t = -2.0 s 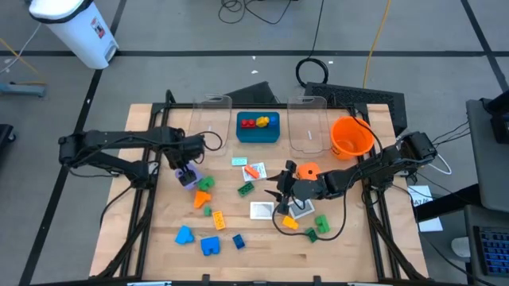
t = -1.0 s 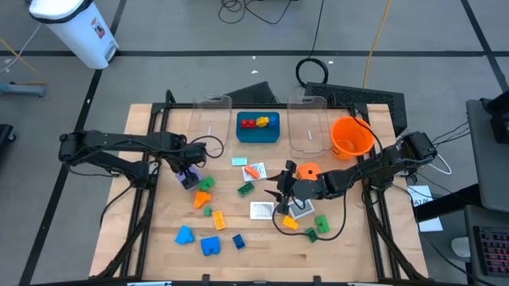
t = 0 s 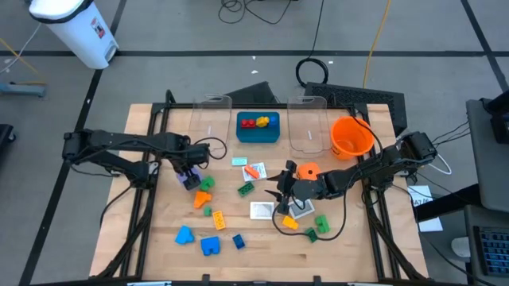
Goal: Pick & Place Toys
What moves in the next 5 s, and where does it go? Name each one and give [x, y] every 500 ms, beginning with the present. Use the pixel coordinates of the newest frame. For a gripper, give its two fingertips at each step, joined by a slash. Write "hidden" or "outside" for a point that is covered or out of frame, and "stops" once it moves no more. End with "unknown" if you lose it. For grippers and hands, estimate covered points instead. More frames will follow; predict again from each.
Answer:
robot's left gripper: [185, 164]/[193, 181] [185, 167]/[192, 184] [186, 171]/[192, 185] [185, 175]/[187, 182] [187, 178]/[187, 178] [187, 176]/[188, 177] [184, 165]/[187, 174] [179, 164]/[183, 176] [179, 162]/[183, 178] [183, 161]/[188, 179] [183, 162]/[187, 181]

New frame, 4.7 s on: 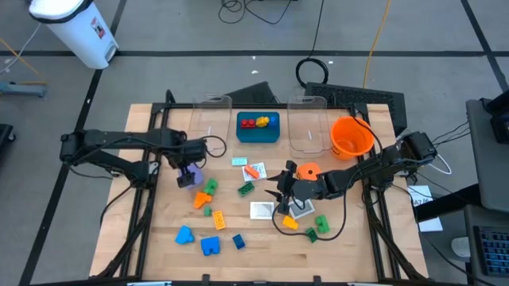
purple foam die: [191, 176] [191, 176] [191, 176] [191, 176] [191, 176] [190, 175] [189, 173] [198, 153] [206, 130] [210, 123] [212, 117]
robot's left gripper: [182, 161]/[187, 180] [184, 162]/[189, 181] [186, 164]/[191, 182] [187, 165]/[191, 183] [188, 165]/[194, 182] [189, 166]/[193, 180] [185, 166]/[189, 178] [191, 140]/[196, 154] [200, 121]/[205, 134] [207, 117]/[211, 129] [207, 110]/[215, 119]

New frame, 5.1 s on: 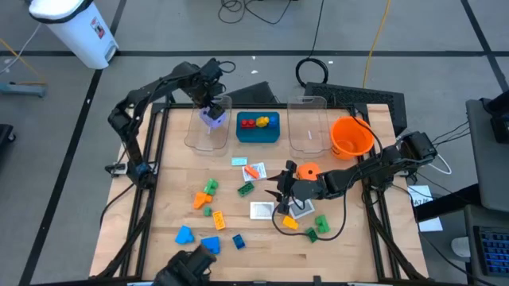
robot's left gripper: [207, 110]/[215, 118] [208, 108]/[218, 116] [207, 105]/[220, 115] [207, 105]/[218, 115] [203, 106]/[212, 117] [202, 97]/[209, 112] [219, 146]/[221, 161] [219, 172]/[220, 188] [212, 179]/[214, 197] stops
robot's right gripper: [265, 190]/[267, 180] [265, 190]/[268, 180] [266, 190]/[268, 180] [266, 190]/[268, 180] [266, 190]/[268, 180] [268, 189]/[270, 180] [268, 189]/[270, 180] [263, 184]/[266, 174] [248, 176]/[253, 168] stops

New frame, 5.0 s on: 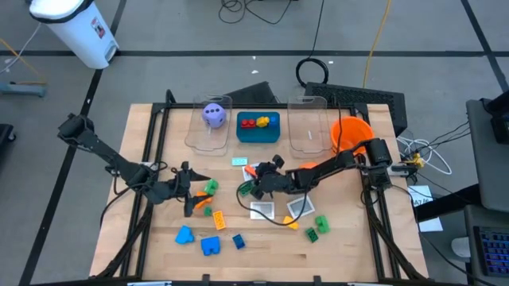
red-orange toy brick: [251, 171] [248, 173] [244, 175] [245, 183] [247, 182] [247, 182] [247, 182] [242, 193] [229, 222] stops
robot's left gripper: [211, 180]/[213, 196] [212, 172]/[215, 187] [220, 171]/[221, 185] [231, 162]/[231, 176] [247, 171]/[246, 182] [246, 174]/[245, 182] [243, 178]/[243, 182] [240, 179]/[240, 183] [239, 181]/[238, 182] [221, 182]/[220, 190] [225, 185]/[223, 198]
robot's right gripper: [251, 173]/[255, 167] [251, 172]/[253, 168] [245, 175]/[246, 170] [246, 184]/[247, 180] [248, 183]/[249, 178] [248, 183]/[248, 178] [248, 183]/[248, 178] [247, 184]/[248, 177] [247, 184]/[248, 177] [245, 200]/[244, 188] [248, 196]/[247, 184]

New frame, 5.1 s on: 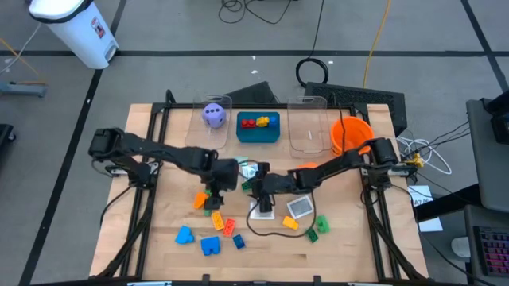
dark green long toy brick: [249, 185] [249, 186] [249, 186] [249, 187] [249, 186] [248, 187] [245, 181] [241, 174] [237, 156] [237, 149] [238, 150]
robot's left gripper: [227, 191]/[224, 204] [236, 202]/[233, 216] [238, 205]/[235, 219] [239, 202]/[236, 216] [239, 201]/[237, 216] [239, 201]/[237, 216] [239, 195]/[237, 210] [225, 163]/[226, 177] [217, 167]/[220, 176] [224, 146]/[222, 152] [231, 148]/[228, 153]
robot's right gripper: [247, 193]/[247, 181] [250, 189]/[250, 177] [254, 194]/[253, 184] [252, 191]/[252, 181] [253, 190]/[253, 182] [251, 191]/[251, 183] [248, 186]/[249, 179] [245, 177]/[246, 172] [240, 155]/[238, 152] [244, 152]/[241, 151] [246, 151]/[242, 150]

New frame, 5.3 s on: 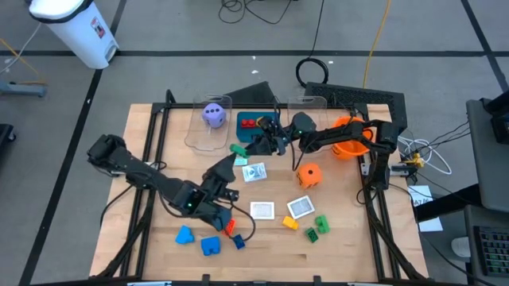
dark green long toy brick: [239, 150] [239, 145] [240, 144] [240, 143] [241, 144] [242, 150] [242, 152] [242, 157] [241, 163] [241, 164] [237, 159]
robot's left gripper: [236, 153]/[230, 155] [238, 145]/[231, 148] [239, 144]/[232, 147] [238, 144]/[231, 147] [239, 136]/[233, 141] [238, 131]/[234, 138] [238, 133]/[240, 146] [237, 151]/[236, 169] [242, 151]/[241, 167] [242, 162]/[241, 168] [233, 144]/[233, 149]
robot's right gripper: [247, 152]/[243, 151] [247, 151]/[243, 151] [247, 150]/[244, 150] [248, 149]/[244, 148] [248, 152]/[245, 151] [249, 152]/[244, 151] [250, 156]/[246, 154] [248, 160]/[244, 158] [249, 165]/[244, 163] [250, 165]/[244, 162] [255, 151]/[248, 147]

